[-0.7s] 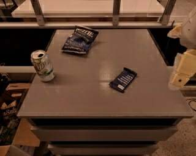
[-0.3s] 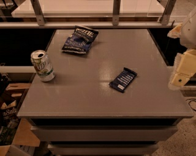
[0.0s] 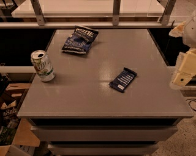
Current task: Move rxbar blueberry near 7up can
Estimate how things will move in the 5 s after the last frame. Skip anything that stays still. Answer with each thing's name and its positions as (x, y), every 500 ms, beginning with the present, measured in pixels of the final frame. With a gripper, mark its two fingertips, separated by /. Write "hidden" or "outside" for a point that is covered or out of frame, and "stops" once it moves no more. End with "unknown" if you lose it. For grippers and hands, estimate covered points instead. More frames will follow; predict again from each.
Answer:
dark blue rxbar blueberry bar: (123, 80) (123, 80) (123, 80) (123, 80) (123, 80) (123, 80) (123, 80) (125, 82) (126, 83) (123, 79) (118, 76)
robot gripper: (169, 34)/(173, 87) (155, 35)/(169, 86) (138, 39)/(161, 87) (123, 47)/(152, 89) (113, 58)/(145, 93) (109, 66)/(141, 93) (109, 73)/(140, 93) (114, 75)/(136, 90) (119, 77)/(131, 87) (118, 74)/(128, 82) (114, 71)/(123, 79)

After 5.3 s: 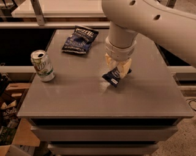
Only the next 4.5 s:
dark blue rxbar blueberry bar: (117, 75) (107, 70) (96, 65) (84, 62) (72, 64) (63, 67) (58, 68) (57, 69) (55, 71) (56, 71)
7up soda can: (43, 66) (43, 66) (43, 66) (43, 66) (43, 66) (42, 66) (40, 65) (38, 64) (37, 64) (37, 64)
robot gripper: (112, 70)/(122, 78) (102, 65)/(112, 73) (91, 60)/(101, 67) (78, 58)/(89, 65) (66, 59)/(77, 66) (57, 62)/(68, 69) (52, 64)/(64, 71) (49, 62)/(63, 70) (46, 59)/(62, 70) (40, 52)/(72, 73)

